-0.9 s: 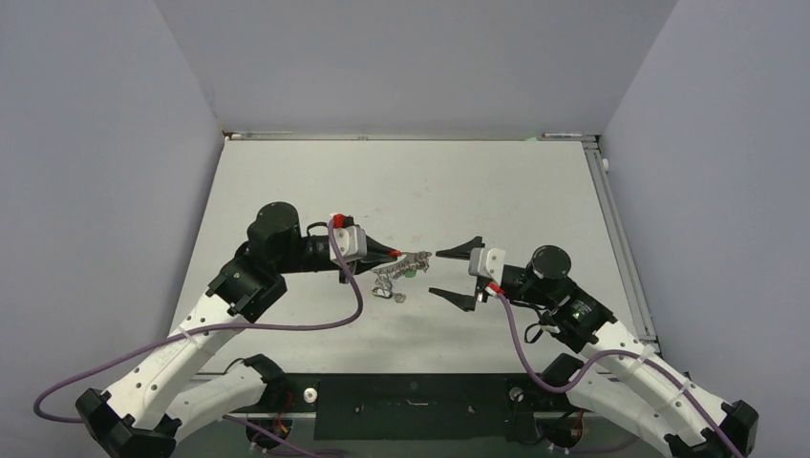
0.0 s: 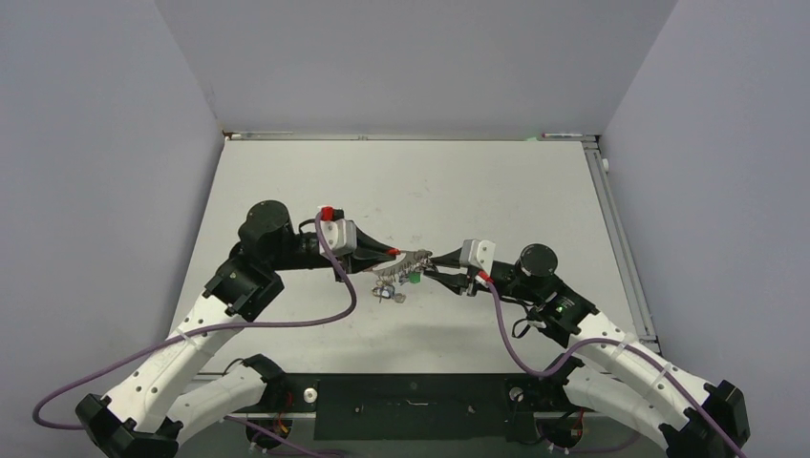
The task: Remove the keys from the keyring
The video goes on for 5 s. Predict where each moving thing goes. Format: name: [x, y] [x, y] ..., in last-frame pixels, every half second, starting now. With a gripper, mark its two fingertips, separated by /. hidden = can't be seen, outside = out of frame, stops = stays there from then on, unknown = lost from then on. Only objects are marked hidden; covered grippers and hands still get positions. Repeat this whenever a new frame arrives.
metal keyring holder with red handle: [402, 262] [398, 261] [397, 265] [397, 271] [397, 268] [410, 256] [447, 236] [487, 238] [487, 250] stops
robot's left gripper: [396, 251]/[396, 255] [391, 249]/[391, 252] [388, 253]/[389, 256] [387, 261]/[388, 264] [392, 256]/[392, 260] [397, 254]/[398, 258] [442, 206]/[443, 210] [472, 220]/[467, 234] [440, 210]/[432, 248] [340, 230]/[362, 248] [311, 262]/[342, 274]
robot's right gripper: [423, 272]/[426, 261] [428, 269]/[429, 264] [435, 258]/[437, 253] [435, 252]/[437, 248] [430, 252]/[432, 247] [436, 246]/[438, 242] [487, 219]/[490, 216] [516, 233]/[519, 232] [524, 252]/[529, 251] [513, 254]/[538, 243] [461, 274]/[481, 254]

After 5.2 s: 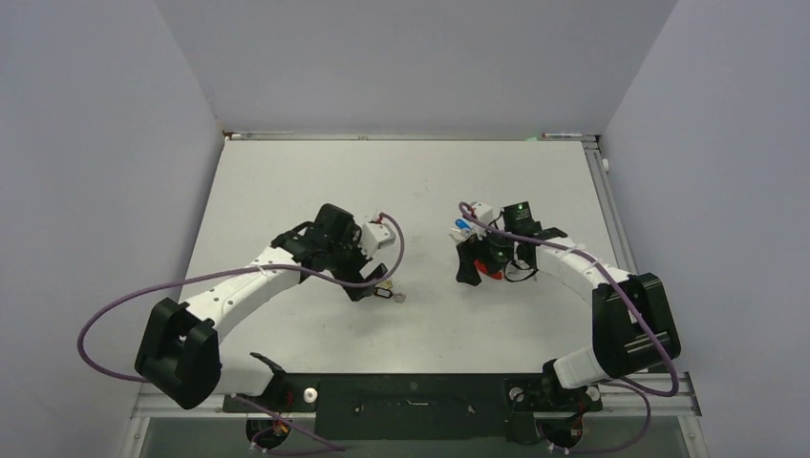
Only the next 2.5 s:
silver key with black-and-white tag: [389, 294] [389, 294] hidden [391, 295] [370, 293] [348, 291]
robot's left gripper: [353, 263]/[372, 292] [395, 280]/[396, 296] [401, 293]/[400, 301] [399, 293]/[399, 295] [370, 265]/[371, 267] [354, 281]/[355, 283]
robot's right gripper: [458, 278]/[479, 260] [483, 257]/[507, 247] stops

